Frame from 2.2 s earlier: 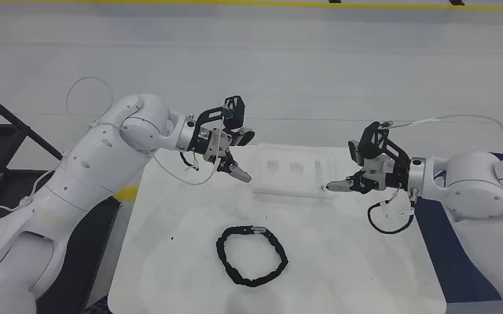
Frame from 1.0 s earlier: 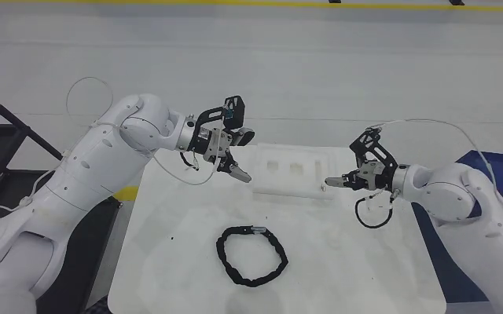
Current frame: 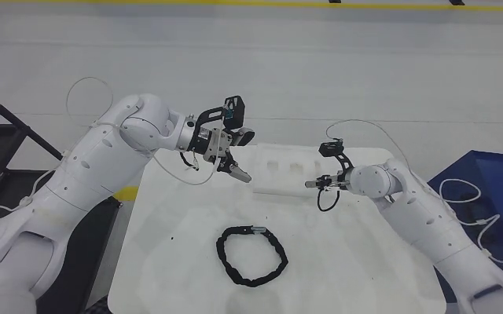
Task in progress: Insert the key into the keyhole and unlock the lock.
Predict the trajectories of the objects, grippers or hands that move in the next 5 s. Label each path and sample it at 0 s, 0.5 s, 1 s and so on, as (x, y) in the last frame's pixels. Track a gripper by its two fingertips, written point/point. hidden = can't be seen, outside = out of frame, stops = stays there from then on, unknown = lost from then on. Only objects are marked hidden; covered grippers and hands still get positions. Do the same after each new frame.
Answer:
small silver key: (323, 188) (323, 188) (323, 188) (322, 187) (320, 184) (318, 179) (323, 182) (332, 177) stops
robot's left gripper: (252, 138)/(249, 184) (252, 138)/(249, 184) (252, 138)/(249, 184) (252, 138)/(249, 184) (252, 138)/(249, 184) (252, 138)/(249, 184) (252, 138)/(249, 184) (252, 138)/(249, 184) (248, 143)/(248, 188) (248, 187)/(245, 230) (249, 204)/(244, 247)
robot's right gripper: (304, 185)/(337, 179) (303, 191)/(330, 185) (312, 188)/(324, 186) (318, 186)/(322, 186) (322, 182)/(322, 182) (318, 177)/(318, 177) (325, 179)/(325, 179) (336, 175)/(336, 175) stops

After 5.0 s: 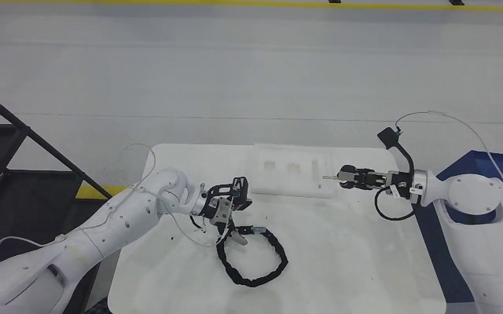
small silver key: (332, 177) (332, 177) (332, 177) (332, 177) (332, 177) (332, 177) (332, 177) (332, 177) (329, 190) (325, 202) (322, 211)
black chain lock: (252, 256) (252, 256) (252, 256) (252, 256) (252, 256) (253, 256) (254, 255) (256, 254) (264, 249) (271, 244) (276, 237)
robot's left gripper: (249, 204)/(244, 247) (250, 201)/(244, 242) (251, 200)/(246, 242) (249, 204)/(241, 248) (254, 211)/(246, 255) (256, 211)/(252, 249) (259, 229)/(258, 231) (268, 226)/(268, 228) (286, 223)/(285, 225) stops
robot's right gripper: (336, 175)/(336, 175) (336, 175)/(336, 175) (336, 175)/(336, 175) (336, 175)/(336, 175) (336, 175)/(336, 175) (336, 175)/(336, 175) (336, 175)/(336, 175) (336, 175)/(336, 175) (328, 199)/(328, 199) (325, 204)/(326, 204) (325, 204)/(326, 204)

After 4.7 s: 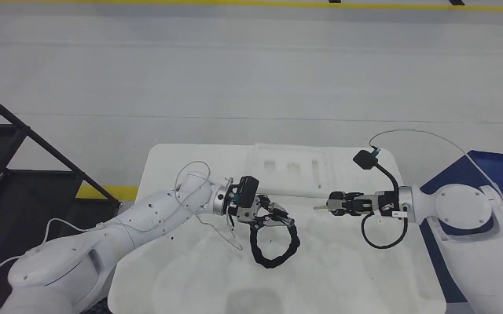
small silver key: (324, 207) (322, 213) (318, 213) (315, 210) (312, 208) (307, 207) (305, 206) (306, 206) (307, 206) (303, 206) (301, 206)
black chain lock: (274, 242) (277, 234) (278, 230) (279, 228) stops
robot's left gripper: (288, 220)/(287, 222) (289, 216)/(289, 219) (286, 209)/(286, 212) (287, 205)/(287, 208) stops
robot's right gripper: (325, 204)/(326, 204) (323, 208)/(324, 207) (321, 208)/(321, 208) (316, 206)/(316, 206) (314, 206)/(315, 206) (307, 204)/(308, 204) (306, 204)/(307, 204) (307, 203)/(308, 203) (307, 203)/(308, 203) (305, 203)/(306, 203) (302, 203)/(303, 203)

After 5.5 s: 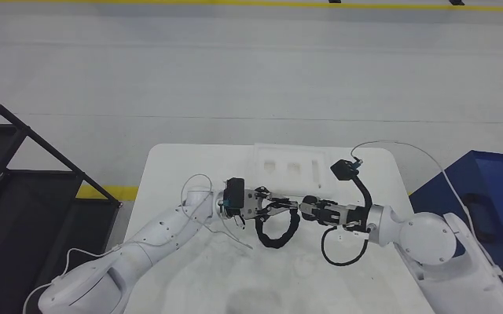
small silver key: (299, 206) (299, 203) (299, 199) (299, 196) (298, 195) (298, 193) (297, 194) (298, 198) (298, 203) (296, 205) (291, 207)
black chain lock: (277, 224) (276, 223) (274, 222) (272, 221) (271, 220) (269, 219) (269, 218) (269, 220) (269, 222) stops
robot's left gripper: (290, 203)/(290, 206) (291, 206)/(291, 209) (288, 198)/(288, 201) (283, 196)/(283, 198) (284, 194)/(284, 196) (285, 193)/(285, 195) (284, 194)/(284, 196) (284, 200)/(284, 202) (285, 201)/(285, 203) stops
robot's right gripper: (298, 206)/(298, 206) (295, 206)/(296, 206) (294, 214)/(317, 191) (299, 233)/(319, 193) (293, 235)/(315, 189) (284, 241)/(307, 192) (287, 232)/(310, 183) (296, 224)/(315, 179) (300, 208)/(307, 192) (295, 208)/(295, 206) (294, 209)/(295, 207)

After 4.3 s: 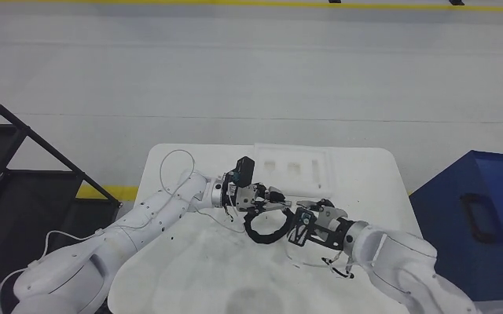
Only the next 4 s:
small silver key: (298, 204) (293, 206) (288, 209) (283, 216) (277, 223) stops
robot's left gripper: (286, 202)/(285, 204) (286, 204)/(286, 206) (278, 204)/(278, 206) (267, 209)/(267, 211) (264, 219)/(265, 221) (264, 199)/(264, 234) (265, 162)/(265, 206) (252, 114)/(257, 158) (251, 108)/(255, 152)
robot's right gripper: (298, 207)/(298, 205) (293, 209)/(293, 208) (296, 227)/(305, 195) (300, 237)/(314, 191) (302, 235)/(316, 189) (301, 230)/(316, 185) (320, 204)/(331, 160) (337, 180)/(347, 136) (339, 178)/(349, 134)

